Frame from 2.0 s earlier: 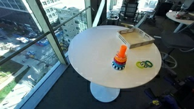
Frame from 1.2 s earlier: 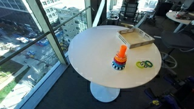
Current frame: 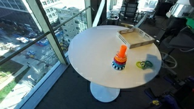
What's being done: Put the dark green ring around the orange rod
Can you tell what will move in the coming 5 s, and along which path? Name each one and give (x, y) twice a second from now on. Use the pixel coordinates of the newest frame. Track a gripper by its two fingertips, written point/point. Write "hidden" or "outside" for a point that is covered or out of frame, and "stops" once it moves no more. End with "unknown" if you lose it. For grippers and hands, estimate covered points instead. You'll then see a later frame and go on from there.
gripper: (167, 43)/(157, 46) (166, 45)/(157, 47) (168, 49)/(158, 51) (164, 55)/(154, 56) (161, 60)/(151, 60) (158, 63)/(148, 63) (155, 63)/(146, 63) (155, 64)/(146, 64) (155, 65)/(146, 65) (153, 64)/(146, 64) (152, 63)/(145, 63)

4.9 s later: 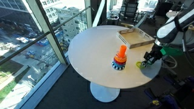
dark green ring: (149, 62) (150, 56) (152, 48) (152, 42) (150, 39) (147, 38) (147, 38) (144, 39) (140, 40) (136, 42) (131, 43)
gripper: (152, 63)/(145, 63) (153, 58)/(146, 58) (155, 49)/(149, 49) (156, 43)/(149, 44) (152, 40)/(146, 43) (150, 39)/(144, 42) (150, 39)/(144, 42) (148, 40)/(142, 42) (143, 40)/(137, 43) (139, 39)/(132, 44) (135, 42)/(128, 46)

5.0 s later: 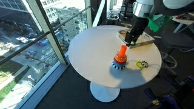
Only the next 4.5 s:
dark green ring: (131, 43) (128, 45) (126, 46) (124, 46) (124, 46) (124, 47) (123, 51) (122, 53) stops
gripper: (135, 42)/(128, 46) (131, 44)/(125, 48) (129, 45)/(123, 49) (127, 45)/(121, 49) (127, 44)/(121, 49) (128, 44)/(122, 49) (128, 45)/(122, 50) (129, 44)/(121, 51) (133, 45)/(124, 51) (140, 37)/(130, 43)

